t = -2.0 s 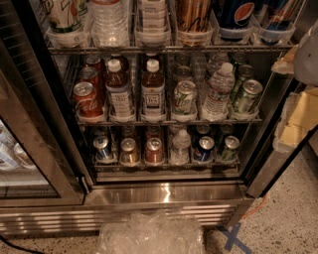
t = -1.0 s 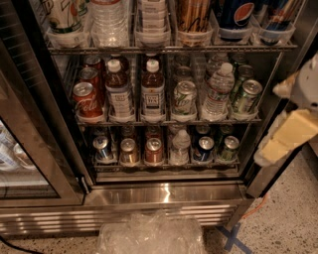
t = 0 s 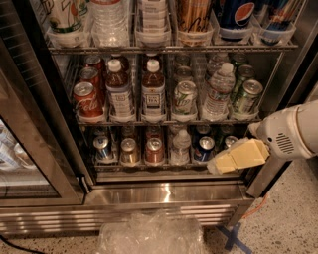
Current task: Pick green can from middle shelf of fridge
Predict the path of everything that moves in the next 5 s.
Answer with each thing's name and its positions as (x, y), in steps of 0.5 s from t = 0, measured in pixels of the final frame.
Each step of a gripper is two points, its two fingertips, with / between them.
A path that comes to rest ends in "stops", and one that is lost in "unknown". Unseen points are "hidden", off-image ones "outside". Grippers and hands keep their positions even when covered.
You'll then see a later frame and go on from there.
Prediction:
robot gripper: (210, 168)/(250, 128) (209, 165)/(250, 128) (207, 158)/(250, 130) (209, 142)/(258, 125) (211, 126)/(263, 117) (209, 126)/(262, 117) (213, 123)/(259, 117) (216, 119)/(261, 112) (219, 117)/(262, 110) (222, 115)/(262, 109) (224, 114)/(261, 108)

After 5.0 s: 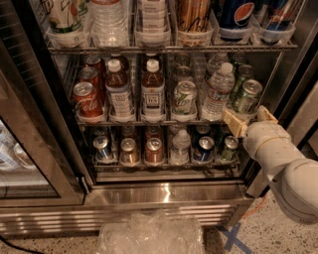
green soda can: (247, 97) (247, 97) (247, 97) (247, 97) (247, 97) (247, 98) (246, 98) (249, 89) (252, 87) (255, 91) (256, 95)
green soda can: (241, 83) (241, 83) (241, 83) (241, 83) (241, 83) (241, 83) (241, 83) (241, 83) hidden (245, 96) hidden
green soda can: (237, 70) (237, 70) (237, 70) (237, 70) (237, 70) (237, 70) (237, 70) (237, 70) (238, 75) (240, 81) (240, 82)
robot gripper: (224, 114)/(261, 108) (228, 108)/(265, 105) (231, 103)/(269, 100) (231, 99)/(268, 95) (232, 96)/(267, 93) (233, 95)/(265, 92) (234, 93)/(263, 91) (236, 83)/(268, 80) (239, 81)/(272, 76) (241, 85)/(275, 79) (241, 88)/(276, 82)

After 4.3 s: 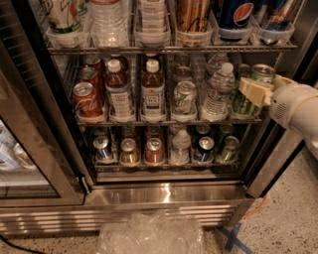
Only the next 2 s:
green soda can: (254, 90) (255, 93) (256, 97) (249, 101) (227, 105)
robot gripper: (241, 83)/(275, 78) (241, 87)/(276, 81) (241, 91)/(276, 83) (234, 95)/(269, 86) (212, 98)/(247, 88)

